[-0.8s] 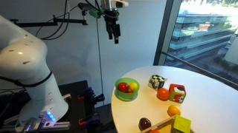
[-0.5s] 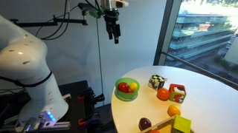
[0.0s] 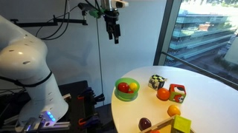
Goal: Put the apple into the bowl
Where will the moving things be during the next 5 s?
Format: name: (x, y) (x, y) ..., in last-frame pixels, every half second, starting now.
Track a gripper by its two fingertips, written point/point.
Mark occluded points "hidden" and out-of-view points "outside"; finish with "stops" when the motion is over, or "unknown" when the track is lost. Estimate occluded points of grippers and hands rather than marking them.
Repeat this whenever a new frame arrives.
gripper: (116, 44)/(111, 40) (120, 46)/(115, 42) (126, 53)/(121, 48) (130, 66)/(126, 60) (134, 79)/(128, 71) (140, 87)/(132, 77) (140, 87)/(132, 77) (139, 96)/(133, 85) (136, 108)/(135, 96) (134, 115)/(136, 103) (137, 120)/(141, 108)

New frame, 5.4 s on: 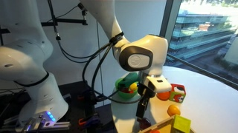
dark purple toy fruit: (145, 124) (145, 124) (145, 124) (145, 124) (145, 124) (145, 124) (147, 112) (143, 98) (138, 84) (135, 86) (131, 88)
gripper: (139, 122)/(144, 109) (139, 123)/(146, 111) (138, 123)/(146, 113) (139, 125)/(149, 115) (138, 130)/(149, 119) (141, 129)/(148, 122) (144, 118)/(149, 111) (143, 101)/(147, 95) (137, 89)/(139, 83) (128, 88)/(129, 82) (125, 90)/(126, 81)

